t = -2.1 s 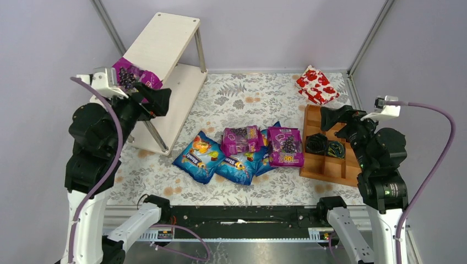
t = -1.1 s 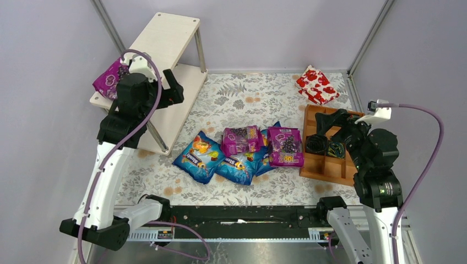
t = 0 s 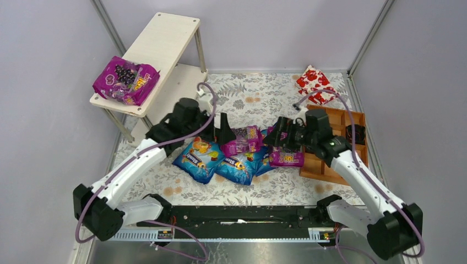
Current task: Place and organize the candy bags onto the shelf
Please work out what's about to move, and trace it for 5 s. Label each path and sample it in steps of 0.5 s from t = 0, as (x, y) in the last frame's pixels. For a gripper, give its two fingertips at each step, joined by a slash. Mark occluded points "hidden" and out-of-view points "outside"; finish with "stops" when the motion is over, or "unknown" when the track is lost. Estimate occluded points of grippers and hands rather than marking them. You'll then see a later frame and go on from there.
purple candy bag: (242, 140) (242, 140) (241, 140) (238, 138) (236, 137) (236, 136) (236, 136) (234, 129) (232, 115) (219, 90) (186, 39)
robot's left gripper: (219, 132)/(236, 136) (219, 148)/(235, 150) (219, 148)/(226, 148) (218, 150)/(219, 150) (218, 150)/(218, 150) (218, 150)/(218, 150) (217, 151)/(221, 150) (209, 146)/(222, 145) (196, 134)/(213, 137) (201, 149)/(216, 157) (203, 154)/(218, 161)
robot's right gripper: (263, 140)/(278, 143) (253, 132)/(268, 138) (244, 136)/(258, 142) (240, 130)/(250, 142) (234, 130)/(248, 140) (232, 131)/(243, 140) (235, 131)/(241, 139) (236, 129)/(241, 136) (238, 125)/(242, 131) (230, 80)/(233, 86) (193, 35)/(196, 41)

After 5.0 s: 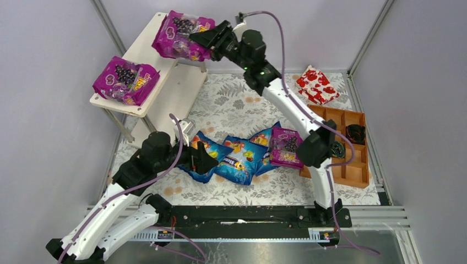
purple candy bag: (183, 36) (197, 51) (211, 66) (224, 75) (233, 74) (238, 75) (239, 75) (238, 73) (220, 59) (174, 29) (149, 33)
robot's left gripper: (203, 154)/(218, 161) (203, 153)/(218, 161) (206, 131)/(219, 135) (229, 105)/(234, 94) (232, 96)/(235, 84) (235, 88)/(240, 77) (237, 86)/(242, 78) (237, 83)/(240, 78) (224, 69)/(227, 65) (169, 32)/(170, 26) (148, 39)/(149, 33)
robot's right gripper: (191, 36)/(194, 42) (187, 48)/(192, 54) (216, 67)/(220, 73) (231, 75)/(230, 80) (244, 72)/(242, 77) (249, 74)/(247, 79) (250, 74)/(247, 81) (251, 75)/(248, 83) (263, 71)/(261, 84) (292, 78)/(298, 87) (280, 89)/(290, 98)

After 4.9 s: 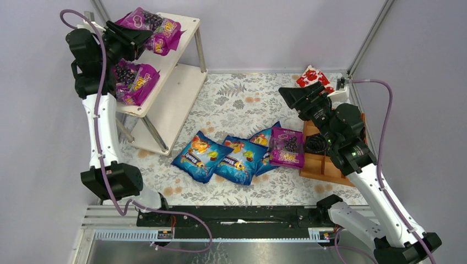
robot's left gripper: (150, 37)/(151, 31) (147, 44)/(149, 38) (147, 44)/(149, 36) (142, 42)/(145, 31) (133, 36)/(135, 23) (120, 25)/(123, 14) (144, 17)/(155, 8) (155, 8)/(173, 7) (157, 11)/(170, 11) (159, 17)/(159, 17) (156, 34)/(156, 34)
robot's right gripper: (281, 88)/(291, 97) (277, 91)/(287, 100) (277, 92)/(287, 101) (277, 92)/(287, 101) (276, 92)/(286, 101) (274, 94)/(284, 103) (251, 98)/(263, 102) (250, 104)/(263, 105) (251, 111)/(264, 112) (250, 111)/(263, 112) (250, 114)/(262, 116)

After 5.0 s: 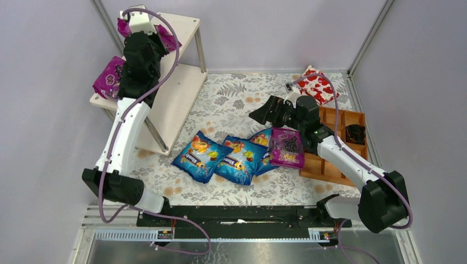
purple candy bag: (126, 80) (126, 80) (126, 80) (126, 80) (126, 80) (126, 80) (126, 80) (126, 80) (127, 80) (130, 78) (137, 71)
purple candy bag: (149, 36) (148, 42) (147, 47) (147, 49) (147, 49) (145, 50) (144, 50) (144, 50) (144, 50) (146, 48) (153, 43)
robot's left gripper: (156, 35)/(156, 35) (159, 51)/(159, 51) (151, 52)/(165, 47) (158, 38)/(179, 36) (160, 50)/(170, 50) (148, 53)/(167, 53) (104, 77)/(134, 66) (112, 99)/(137, 83) (98, 100)/(119, 80) (110, 91)/(126, 76) (116, 82)/(128, 68)
robot's right gripper: (250, 114)/(262, 116) (251, 116)/(263, 118) (251, 117)/(263, 119) (251, 118)/(263, 121) (250, 119)/(261, 121) (249, 119)/(261, 122) (250, 122)/(261, 125) (250, 125)/(261, 128) stops

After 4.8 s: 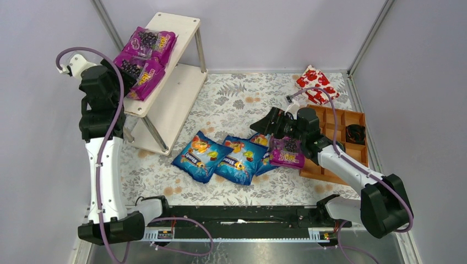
purple candy bag: (135, 74) (141, 65) (148, 59) (151, 57) (154, 53) stops
purple candy bag: (149, 46) (158, 38) (166, 33) (169, 31) (170, 28) stops
purple candy bag: (287, 148) (287, 148) (287, 148) (287, 148) (287, 148) (287, 148) (287, 148) (287, 148) (287, 148) (286, 146) (278, 144)
robot's left gripper: (115, 86)/(127, 72) (121, 74)/(131, 62) (130, 69)/(138, 56) (133, 74)/(146, 59) (146, 69)/(156, 57) (145, 72)/(161, 59) (184, 83)/(200, 88) (237, 148)/(247, 155) (232, 161)/(245, 166) stops
robot's right gripper: (251, 126)/(262, 128) (250, 126)/(262, 129) (250, 128)/(261, 131) (249, 127)/(261, 130) (249, 127)/(260, 130) (249, 127)/(260, 130) (258, 134)/(272, 133) (281, 144)/(301, 146) (282, 143)/(302, 146) (278, 140)/(296, 143) (260, 139)/(276, 139)

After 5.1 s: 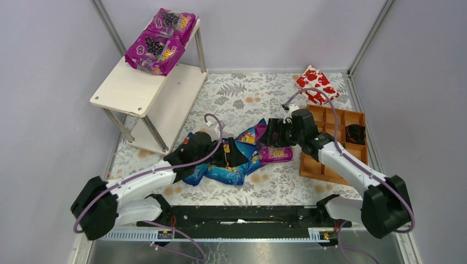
purple candy bag: (274, 144) (282, 145) (282, 145) (282, 145) (282, 145) (282, 144) (282, 144) (280, 144) (268, 131) (239, 85) (172, 68)
robot's left gripper: (235, 160)/(248, 160) (249, 155)/(259, 153) (250, 155)/(260, 154) (265, 144)/(276, 142) (268, 147)/(277, 146) (271, 148)/(276, 147) (274, 147)/(275, 146) (274, 146)/(274, 145) (270, 132)/(270, 132) (219, 63)/(219, 63) (150, 49)/(150, 49)
robot's right gripper: (260, 140)/(277, 139) (283, 136)/(297, 143) (280, 139)/(293, 146) (278, 139)/(291, 145) (278, 140)/(290, 146) (278, 140)/(290, 145) (280, 141)/(293, 147) (286, 136)/(301, 141) (297, 128)/(314, 135) stops

